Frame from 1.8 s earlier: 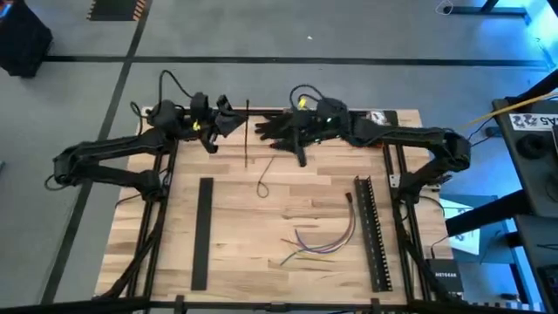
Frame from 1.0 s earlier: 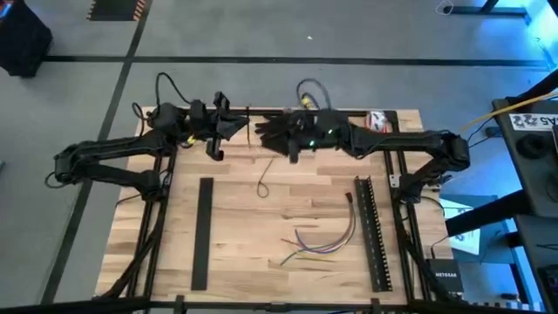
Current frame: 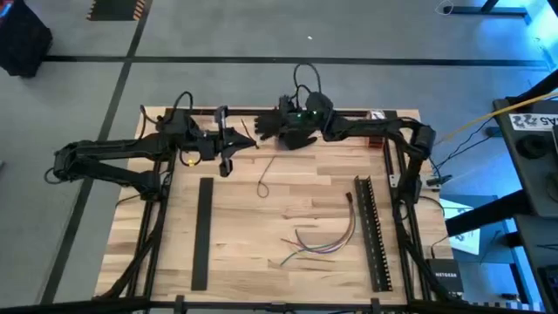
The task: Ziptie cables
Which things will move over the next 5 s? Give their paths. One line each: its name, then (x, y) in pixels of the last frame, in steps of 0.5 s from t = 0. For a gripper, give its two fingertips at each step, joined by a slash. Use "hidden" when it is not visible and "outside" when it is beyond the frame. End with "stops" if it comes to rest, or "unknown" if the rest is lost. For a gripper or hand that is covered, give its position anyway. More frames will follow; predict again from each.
black zip tie: (249, 134) (252, 127) (255, 120) (257, 113) (258, 115) (259, 117) (268, 117) (272, 124) (271, 134) (264, 133) (247, 123)
left gripper: (256, 142)/(256, 145) (260, 141)/(260, 144) (264, 140)/(264, 143) (268, 140)/(268, 142) (270, 136)/(270, 139) (273, 133)/(273, 135) (275, 131)/(275, 133) (272, 130)/(272, 133) (265, 130)/(265, 133) (261, 128)/(261, 130) (249, 120)/(249, 123)
right gripper: (255, 122)/(256, 132) (254, 122)/(256, 131) (253, 123)/(256, 131) (252, 123)/(256, 131) (254, 125)/(256, 130) (255, 126)/(256, 129) (263, 113)/(264, 116) (283, 107)/(284, 110) (293, 119)/(295, 122) (289, 116)/(293, 124) (303, 106)/(307, 115)

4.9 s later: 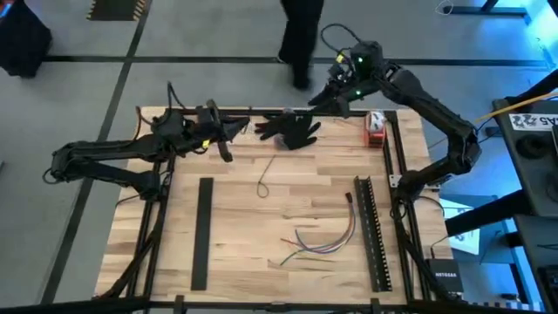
black zip tie: (247, 122) (246, 126) (254, 137) (255, 143) (254, 143) (253, 141) (253, 139) (255, 135) stops
left gripper: (249, 119)/(249, 121) (247, 125)/(247, 128) (254, 137)/(254, 140) (257, 144)/(257, 147) (256, 145)/(256, 147) (256, 142)/(256, 145) (256, 140)/(256, 143) (257, 138)/(257, 140) stops
right gripper: (308, 103)/(312, 112) (282, 120)/(286, 129) (260, 130)/(262, 142) (245, 135)/(251, 145) (243, 136)/(248, 144) (244, 134)/(247, 139) (245, 131)/(247, 133) (250, 122)/(251, 125) stops

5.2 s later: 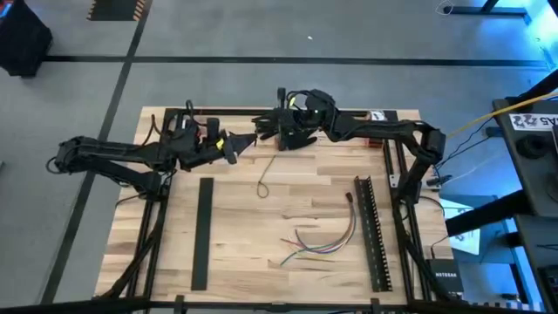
right gripper: (251, 120)/(252, 122) (251, 114)/(252, 117) (252, 109)/(253, 112) (251, 107)/(252, 110) (248, 114)/(248, 117) (251, 108)/(252, 111) (249, 118)/(250, 121) (250, 122)/(251, 125) (251, 125)/(253, 128) (255, 125)/(257, 132) (260, 112)/(264, 122)

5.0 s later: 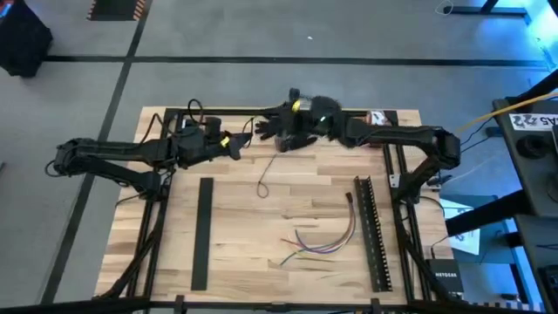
black zip tie: (248, 130) (249, 130) (250, 131) (250, 132) (252, 134) (253, 139) (253, 144) (246, 150) (243, 157) (252, 168) (255, 179)
left gripper: (252, 133)/(252, 136) (253, 133)/(253, 136) (254, 133)/(254, 136) (255, 135)/(255, 138) (256, 137)/(256, 140) (253, 145)/(254, 148) (250, 153)/(251, 156) (244, 160)/(245, 162) (239, 167)/(240, 170) (242, 179)/(244, 180) (243, 184)/(247, 187)
right gripper: (260, 112)/(264, 122) (258, 110)/(261, 123) (255, 108)/(258, 123) (257, 107)/(258, 123) (256, 118)/(257, 127) (260, 117)/(261, 123) (266, 117)/(267, 121) (282, 121)/(284, 125) (292, 127)/(295, 132) (288, 144)/(293, 153) (300, 154)/(303, 164)

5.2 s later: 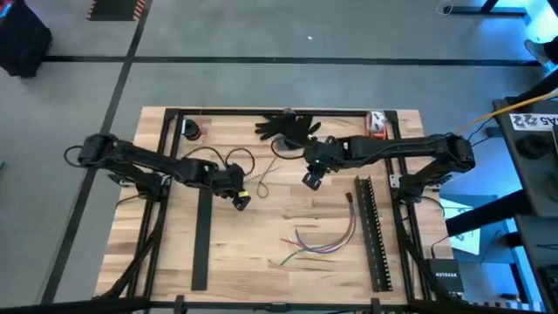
black zip tie: (251, 181) (250, 181) (250, 181) (250, 181) (250, 181) (250, 181) (250, 181) (250, 181) (256, 167) (265, 156) (274, 160)
multicolored wire bundle: (330, 239) (330, 239) (330, 239) (330, 239) (330, 239) (329, 239) (328, 238) (324, 237) (313, 228) (300, 213) (297, 206)
left gripper: (238, 182)/(245, 187) (222, 176)/(227, 185) (217, 179)/(223, 188) (218, 181)/(223, 191) (219, 181)/(223, 192) (231, 179)/(234, 189) (243, 176)/(245, 187) (248, 179)/(250, 184) (258, 162)/(260, 165) (270, 144)/(270, 147) (279, 149)/(279, 152)
right gripper: (305, 155)/(309, 166) (301, 155)/(305, 166) (303, 167)/(312, 174) (328, 199)/(341, 198) (341, 201)/(354, 197) (341, 200)/(350, 198) (342, 199)/(346, 198) (333, 198)/(337, 197) (313, 185)/(317, 184) (296, 172)/(301, 171) (294, 172)/(298, 171)

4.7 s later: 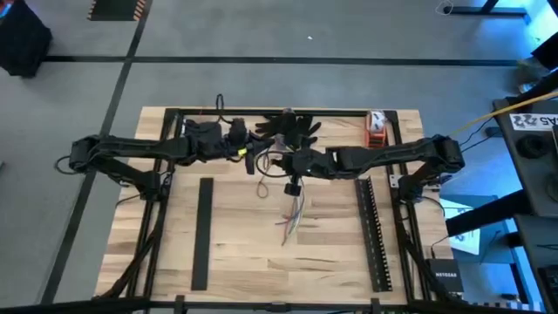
black zip tie: (269, 155) (278, 163) (286, 170) (290, 173) (292, 173) (293, 174) (294, 174) (295, 175) (294, 176) stops
multicolored wire bundle: (296, 207) (298, 205) (301, 207) (303, 211) (303, 212) stops
left gripper: (274, 140)/(274, 143) (283, 155)/(283, 157) (290, 167)/(290, 170) (292, 173)/(292, 175) (292, 173)/(292, 176) (292, 174)/(292, 177) (292, 175)/(291, 177) (292, 176)/(291, 178) stops
right gripper: (293, 169)/(297, 168) (294, 173)/(298, 172) (292, 181)/(296, 180) (288, 188)/(291, 187) (287, 188)/(291, 187) (286, 189)/(290, 188) (285, 190)/(288, 189) (283, 191)/(287, 190) (282, 193)/(285, 192) (282, 196)/(286, 195) (282, 198)/(286, 197)

